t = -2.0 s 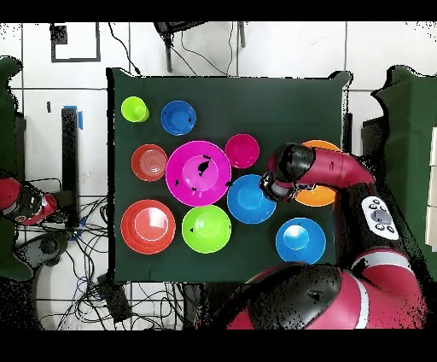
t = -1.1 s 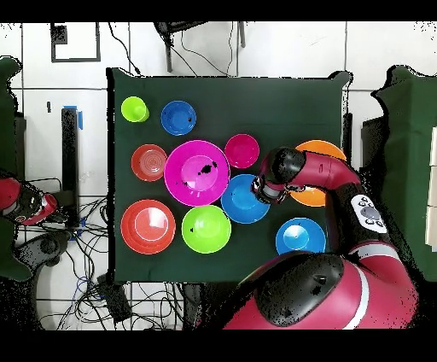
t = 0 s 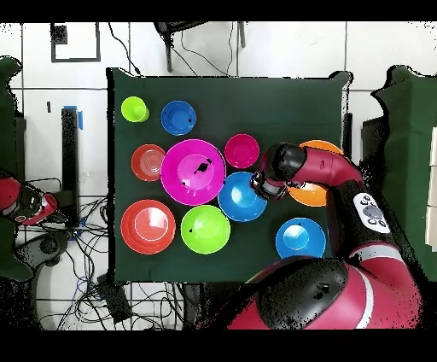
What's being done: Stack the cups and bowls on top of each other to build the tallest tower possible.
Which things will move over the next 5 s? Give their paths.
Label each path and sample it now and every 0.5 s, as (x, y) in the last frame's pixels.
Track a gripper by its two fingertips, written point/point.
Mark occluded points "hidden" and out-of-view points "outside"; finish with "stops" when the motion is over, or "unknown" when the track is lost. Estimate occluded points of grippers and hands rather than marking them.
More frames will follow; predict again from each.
light blue bowl: (242, 196) (246, 185) (253, 176) (252, 170) (249, 166) (249, 166) (249, 162) (251, 157) (252, 154) stops
dark pink cup: (242, 151) (244, 144) (247, 137) (247, 137) (247, 137) (247, 136) (247, 129) (247, 122) stops
gripper: (262, 194)/(264, 195) (267, 193)/(267, 193) (272, 188)/(272, 188) (270, 184)/(270, 184) (267, 179)/(267, 179) (267, 178)/(267, 178) (269, 170)/(269, 170) (272, 163)/(272, 163) stops

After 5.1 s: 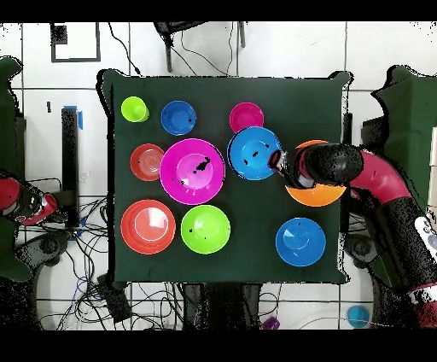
light blue bowl: (253, 153) (251, 154) (246, 148) (241, 141) (245, 124) (254, 113) (253, 121) (252, 124) (251, 125) (247, 124) (242, 124)
gripper: (272, 164)/(272, 164) (269, 166)/(269, 166) (264, 160)/(264, 160) (260, 153)/(260, 153) (264, 135)/(264, 135) (271, 126)/(271, 126) (270, 133)/(270, 133) (269, 136)/(269, 136) (268, 136)/(268, 136) (263, 136)/(263, 136) (259, 136)/(259, 136)

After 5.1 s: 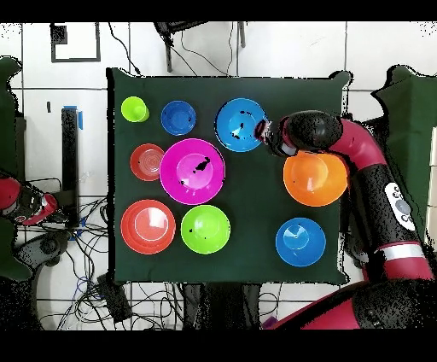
light blue bowl: (241, 124) (241, 127) (241, 126) (240, 125) (241, 124) (243, 123) (247, 117) stops
gripper: (259, 136)/(259, 136) (260, 134)/(260, 134) (261, 132)/(261, 132) (261, 131)/(261, 131) (262, 129)/(262, 129) (263, 130)/(263, 130) (263, 130)/(274, 134) stops

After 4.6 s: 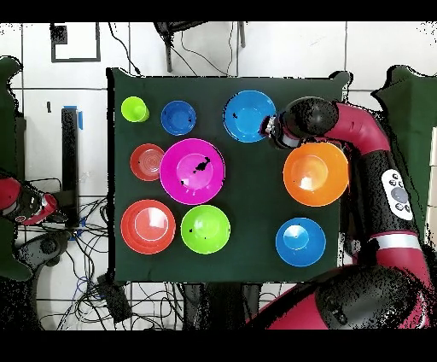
gripper: (264, 132)/(275, 137) (264, 132)/(275, 136) (267, 129)/(279, 134) (269, 124)/(281, 129) (265, 128)/(278, 133) (261, 134)/(273, 140) (265, 137)/(277, 143) (250, 140)/(260, 146) (241, 143)/(251, 150) (249, 149)/(259, 156) (252, 163)/(262, 170)

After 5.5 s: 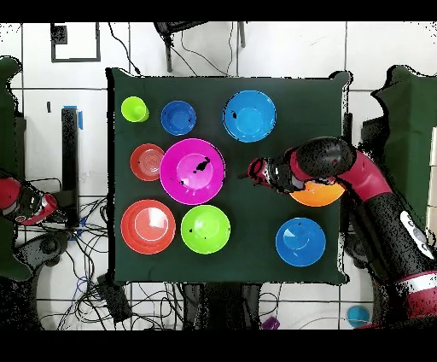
gripper: (243, 178)/(253, 183) (237, 175)/(247, 181) (231, 175)/(241, 180) (229, 175)/(239, 180) (228, 171)/(238, 176) (227, 165)/(236, 170) (221, 164)/(231, 169) (204, 164)/(214, 168) (199, 171)/(210, 174) (203, 174)/(213, 177) (203, 173)/(213, 177)

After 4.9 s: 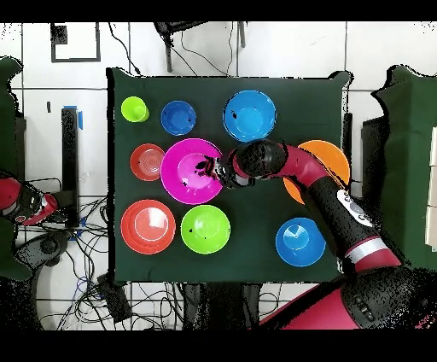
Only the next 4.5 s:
large magenta bowl: (193, 171) (193, 171) (193, 171) (195, 171) (197, 171) (202, 171) stops
gripper: (203, 173)/(213, 177) (204, 172)/(214, 175) (209, 166)/(219, 170) (211, 164)/(222, 168) (213, 166)/(224, 169) (219, 164)/(230, 167) (220, 162)/(231, 165) (221, 162)/(232, 165) (225, 162)/(237, 166) (229, 163)/(241, 167)

